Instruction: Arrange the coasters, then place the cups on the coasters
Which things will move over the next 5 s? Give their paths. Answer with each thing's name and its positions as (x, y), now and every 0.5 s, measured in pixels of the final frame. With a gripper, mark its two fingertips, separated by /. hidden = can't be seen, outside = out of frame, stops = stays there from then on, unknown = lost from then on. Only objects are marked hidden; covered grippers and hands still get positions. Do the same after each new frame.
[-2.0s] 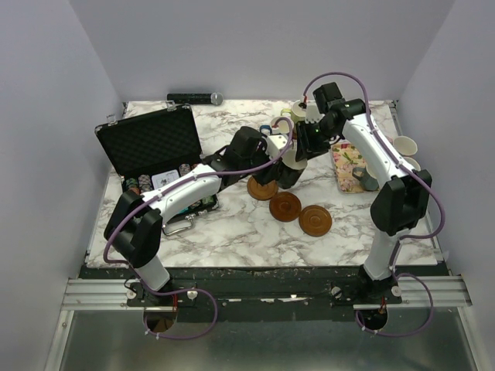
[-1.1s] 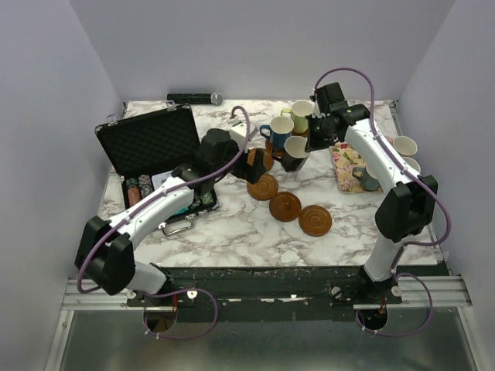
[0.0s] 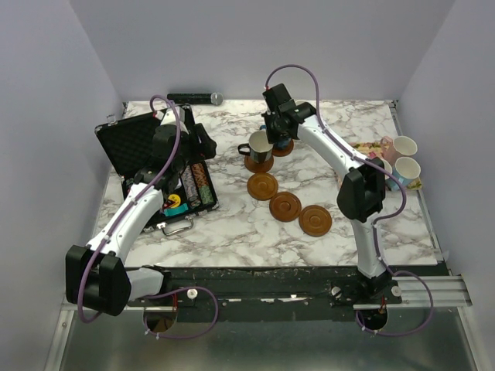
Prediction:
robot's right gripper: (272, 141)/(272, 141) (270, 140)/(270, 140) (270, 143)/(270, 143) (270, 143)/(270, 143) (266, 141)/(271, 140) (262, 141)/(275, 139) (261, 122)/(276, 120) (328, 129)/(341, 131) (391, 158)/(401, 163) (397, 175)/(405, 181) (389, 176)/(396, 180)

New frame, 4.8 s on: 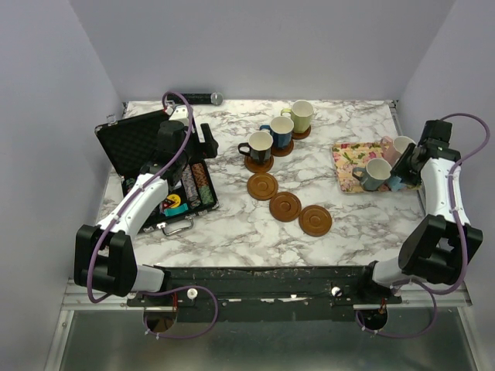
grey mug: (374, 175) (374, 175) (373, 174) (372, 170) (353, 162) (318, 162) (286, 169) (273, 171) (265, 173) stops
robot's left gripper: (194, 145)/(217, 143) (193, 146)/(216, 144) (192, 146)/(216, 143) (192, 146)/(216, 144) (191, 143)/(214, 141) (187, 144)/(211, 141) (184, 147)/(208, 144) (184, 154)/(208, 150) (184, 156)/(208, 152) stops
robot's right gripper: (394, 176)/(402, 181) (386, 176)/(392, 180) (388, 176)/(388, 176) (388, 173)/(388, 173) (380, 160)/(380, 160) (329, 159)/(329, 159) (295, 165)/(295, 165) (280, 166)/(280, 166) (278, 169)/(278, 169) stops

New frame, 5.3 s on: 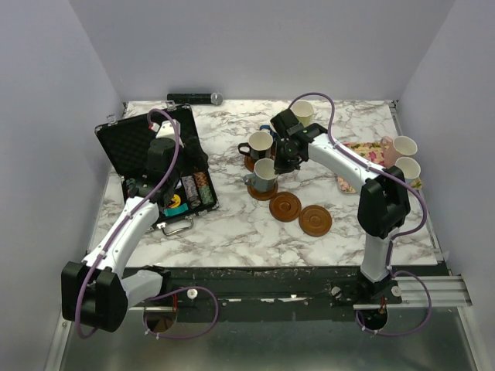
pink mug: (399, 151) (399, 151) (399, 151) (399, 151) (399, 151) (399, 151) (399, 151) (399, 151) (398, 150) (394, 149) (389, 145)
robot's right gripper: (277, 173)/(277, 173) (274, 172)/(278, 172) (270, 171)/(282, 173) (272, 165)/(286, 166) (315, 134)/(331, 136) (377, 141)/(392, 146) (401, 152)/(415, 155) (412, 141)/(424, 145) (410, 147)/(416, 150) (410, 150)/(410, 150) (403, 146)/(403, 146)

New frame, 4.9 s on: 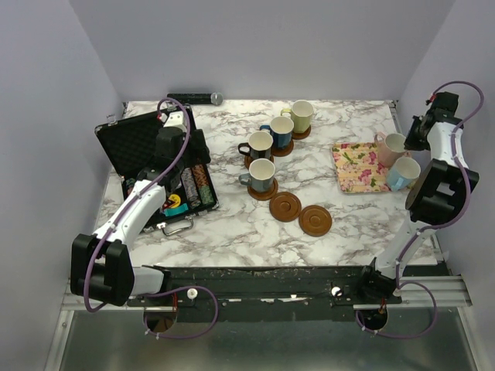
pink mug: (391, 149) (383, 135) (351, 134) (310, 179) (298, 188) (289, 193) (286, 195) stops
robot's right gripper: (406, 148)/(406, 148) (399, 133)/(399, 133) (367, 126)/(367, 126) (318, 168)/(318, 168) (298, 174)/(298, 174) (294, 182)/(294, 182) (295, 183)/(295, 183) (295, 183)/(295, 183) (294, 187)/(298, 184) (292, 185)/(301, 176) (321, 150)/(334, 148)

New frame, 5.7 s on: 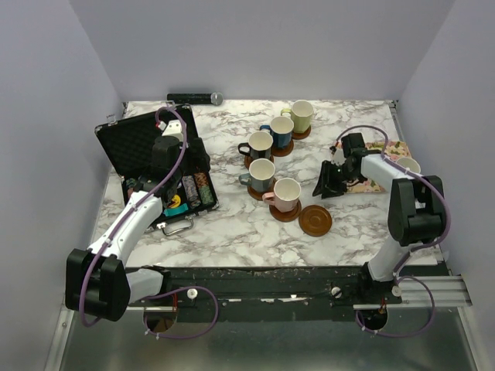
robot's right gripper: (314, 194)/(322, 197) (314, 204)/(321, 206) (313, 205)/(320, 208) (314, 200)/(324, 203) (352, 160)/(365, 163) (394, 153)/(406, 156) (394, 163)/(406, 163) (391, 172)/(397, 172) (390, 163)/(390, 163) (387, 164)/(393, 165) (386, 171)/(391, 171)

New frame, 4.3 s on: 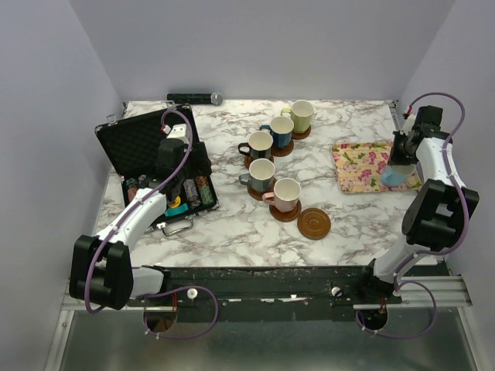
light blue mug: (398, 171) (397, 172) (396, 174) (384, 176) (346, 194) (330, 204) (319, 212) (318, 215) stops
robot's left gripper: (186, 164)/(210, 162) (186, 164)/(210, 162) (187, 164)/(210, 161) (184, 164)/(209, 163) (186, 156)/(211, 156) (188, 154)/(213, 156) (196, 156)/(221, 161) stops
robot's right gripper: (390, 163)/(390, 163) (383, 171)/(393, 172) (388, 169)/(388, 169) (379, 164)/(379, 164) (337, 184)/(337, 184) (314, 203)/(314, 203) (311, 204)/(311, 204) (310, 208)/(310, 208) (309, 209)/(309, 209) (307, 209)/(311, 209) (304, 204)/(314, 205)

